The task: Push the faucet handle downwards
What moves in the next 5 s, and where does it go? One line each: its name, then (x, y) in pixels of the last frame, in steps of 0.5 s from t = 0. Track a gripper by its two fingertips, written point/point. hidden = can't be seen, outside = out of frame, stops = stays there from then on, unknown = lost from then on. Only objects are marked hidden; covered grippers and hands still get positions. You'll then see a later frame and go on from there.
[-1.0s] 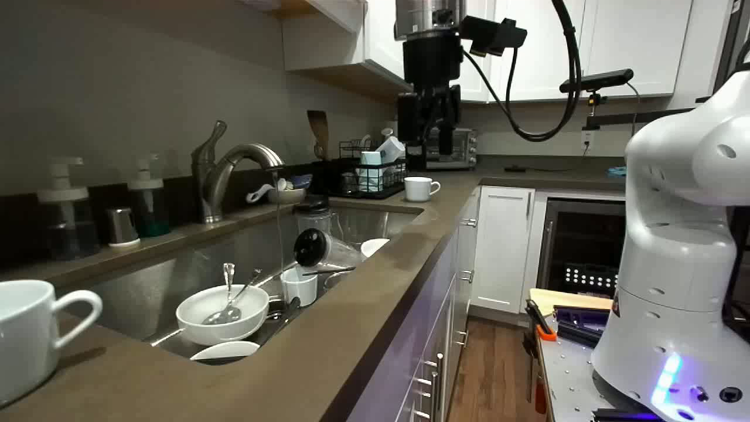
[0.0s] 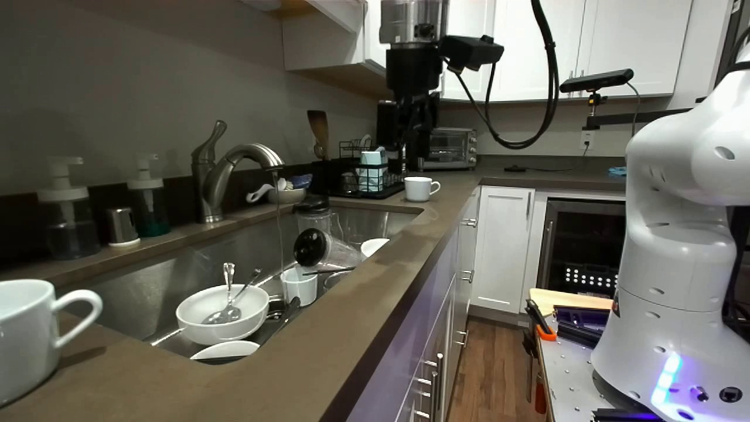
gripper: (423, 158)/(397, 173) (356, 149)/(325, 155) (301, 126)/(269, 126) (262, 123)/(229, 122) (256, 122)/(223, 120) (242, 118)/(211, 115) (219, 122)/(205, 121) (214, 110)/(212, 109) (210, 114)/(208, 114) (212, 119)/(212, 119) (214, 122)/(213, 122)

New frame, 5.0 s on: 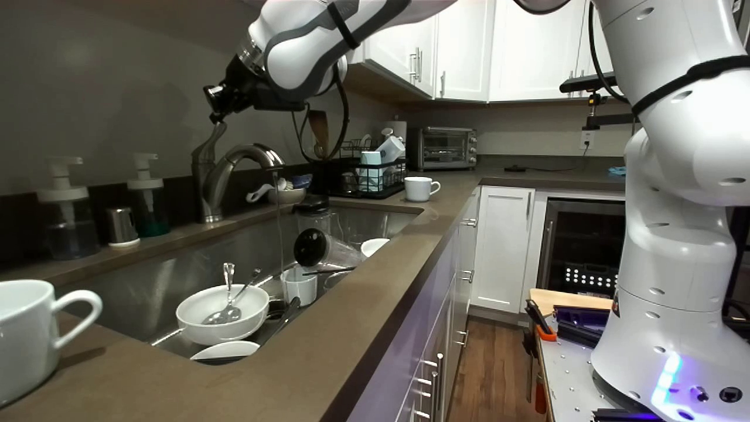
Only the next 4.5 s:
gripper: (214, 122)/(213, 122) (213, 122)/(212, 122) (212, 121)/(211, 121) (214, 119)/(214, 119) (214, 119)/(214, 119) (215, 119)/(214, 119) (214, 121)/(214, 121) (225, 119)/(224, 119) (245, 111)/(245, 111) (271, 106)/(271, 106)

